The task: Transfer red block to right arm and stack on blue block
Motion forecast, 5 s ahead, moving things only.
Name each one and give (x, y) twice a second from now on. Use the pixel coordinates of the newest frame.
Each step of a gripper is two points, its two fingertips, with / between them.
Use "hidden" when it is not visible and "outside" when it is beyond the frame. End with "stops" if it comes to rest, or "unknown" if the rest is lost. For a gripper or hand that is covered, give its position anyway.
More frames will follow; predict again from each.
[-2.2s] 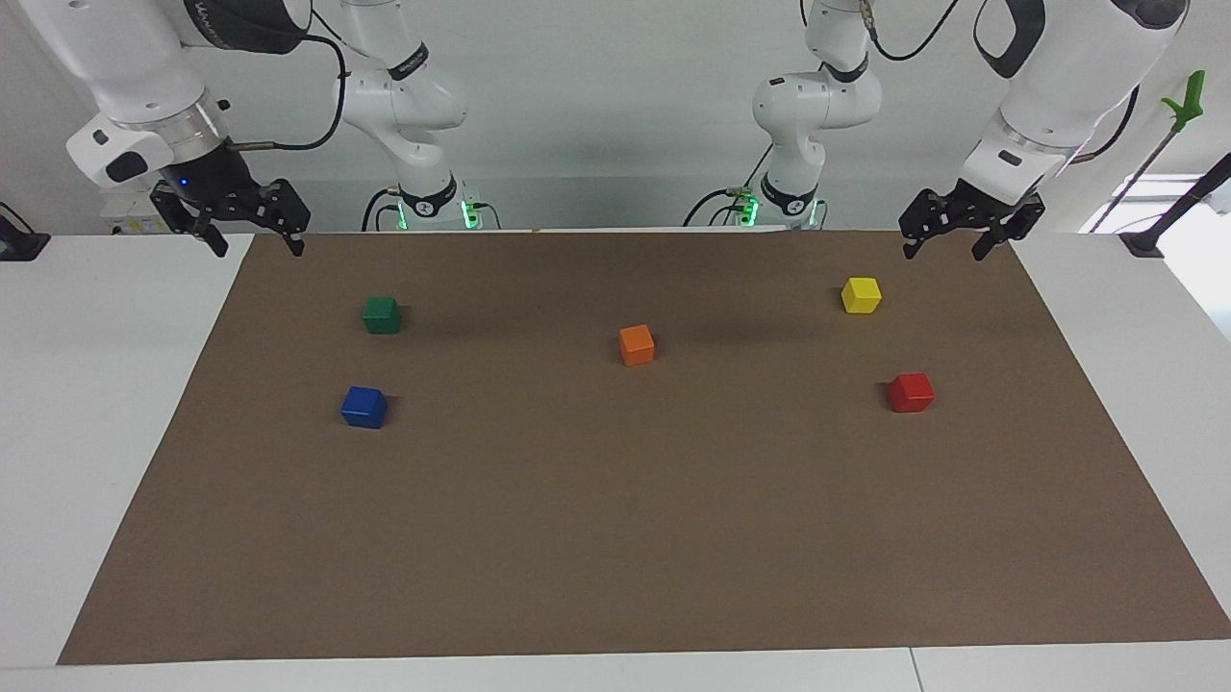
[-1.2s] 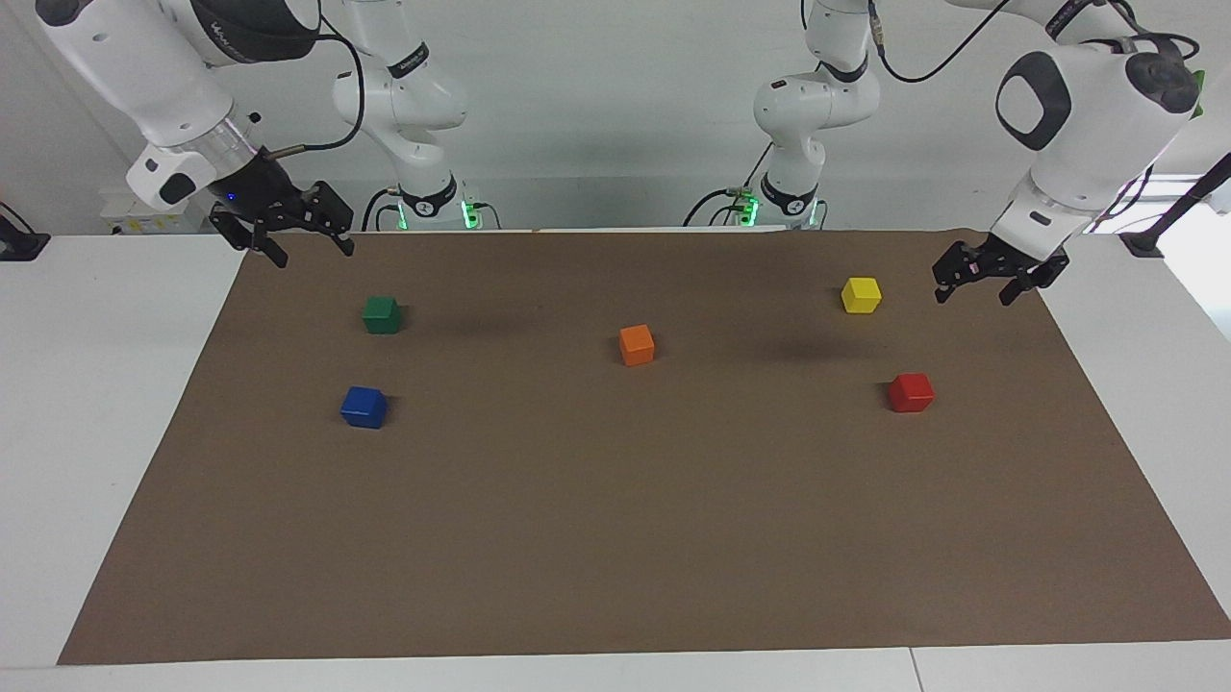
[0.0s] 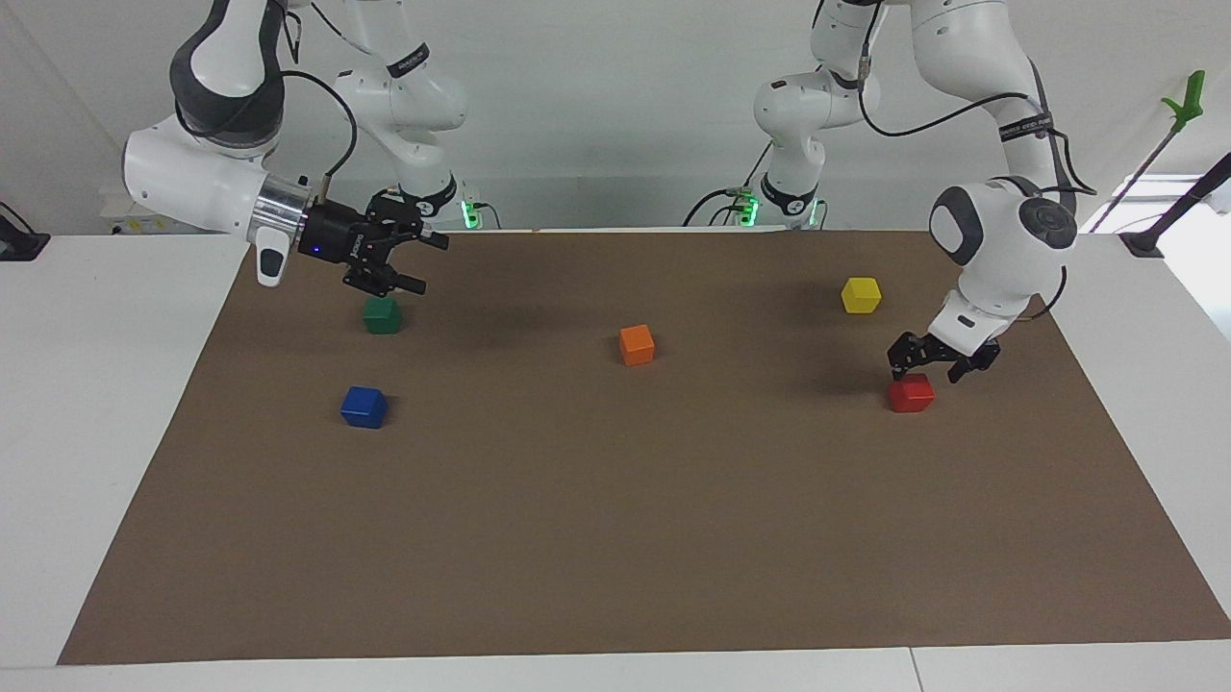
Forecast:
red block: (912, 392) (912, 392) (912, 392) (928, 385) (917, 351) (856, 307) (787, 270) (747, 236) (733, 227) (725, 224) (718, 222)
robot's left gripper: (899, 379)/(951, 380) (893, 387)/(944, 389) (900, 391)/(929, 392) (915, 395)/(942, 391) (926, 346)/(943, 329) (864, 315)/(865, 289) (791, 277)/(785, 246) (753, 246)/(746, 211) (748, 245)/(740, 209) (741, 239)/(732, 203) (733, 237)/(724, 202)
robot's right gripper: (427, 287)/(448, 245) (472, 265)/(470, 218) (509, 249)/(488, 201) (547, 251)/(515, 212) (585, 257)/(547, 225) (605, 260)/(565, 231) (632, 282)/(601, 245) (666, 287)/(638, 244) (696, 267)/(664, 230) (728, 252)/(696, 218) (731, 244)/(697, 211)

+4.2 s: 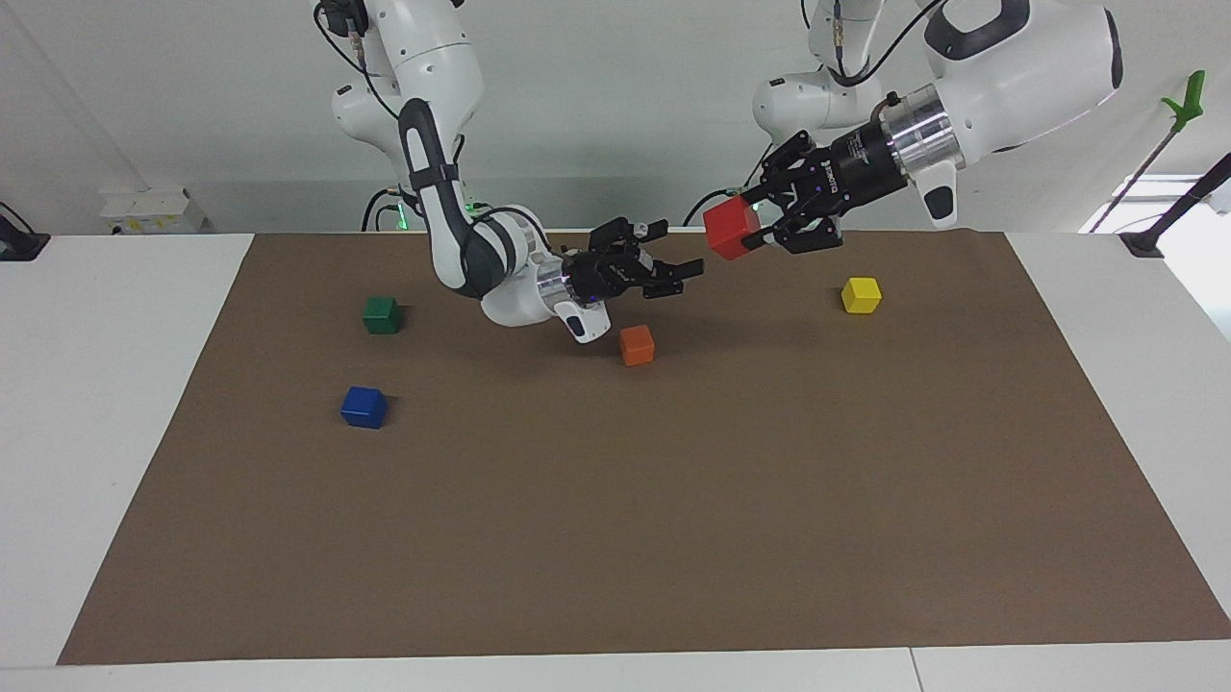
red block: (731, 227) (721, 223) (717, 221) (714, 217) (714, 213) (709, 211) (684, 229) (635, 270) (595, 291) (555, 307) (506, 326)
robot's left gripper: (747, 242)/(738, 207) (738, 238)/(730, 203) (730, 236)/(722, 201) (729, 234)/(721, 199) (730, 227)/(721, 192) (735, 236)/(723, 183) (739, 238)/(724, 177) (779, 219)/(761, 164) (850, 239)/(852, 201) (896, 237)/(945, 221) (901, 238)/(963, 237)
robot's right gripper: (703, 262)/(668, 226) (731, 249)/(698, 217) (731, 243)/(698, 210) (734, 231)/(715, 210) (735, 224)/(717, 204) (732, 219)/(714, 199) (705, 239)/(686, 218) (651, 288)/(643, 264) (600, 308)/(603, 284) (557, 325)/(570, 303) (509, 340)/(531, 322)

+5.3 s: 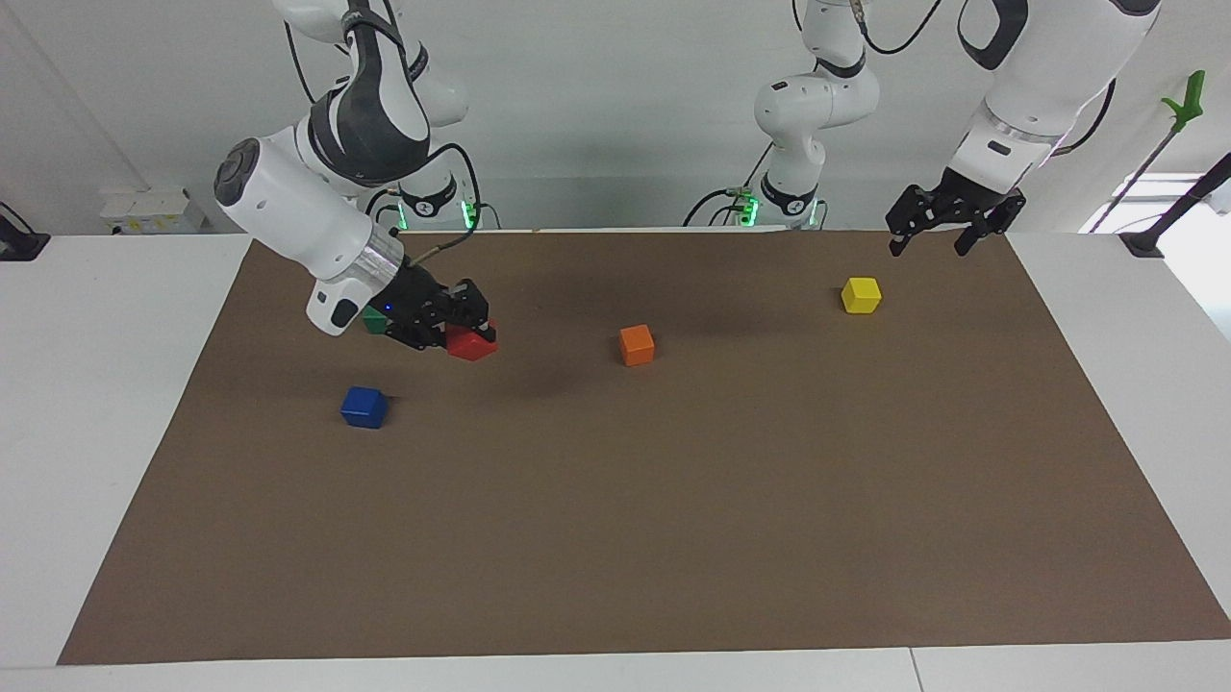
red block: (469, 338) (401, 347) (374, 361) (354, 379) stops
robot's right gripper: (463, 350)/(492, 337) (386, 354)/(421, 353) (359, 368)/(394, 370) (339, 384)/(371, 388) (344, 390)/(376, 391) (333, 390)/(365, 392) (336, 391)/(368, 393) (333, 390)/(371, 393) (323, 387)/(377, 390) (275, 359)/(339, 361) (257, 302)/(324, 302)

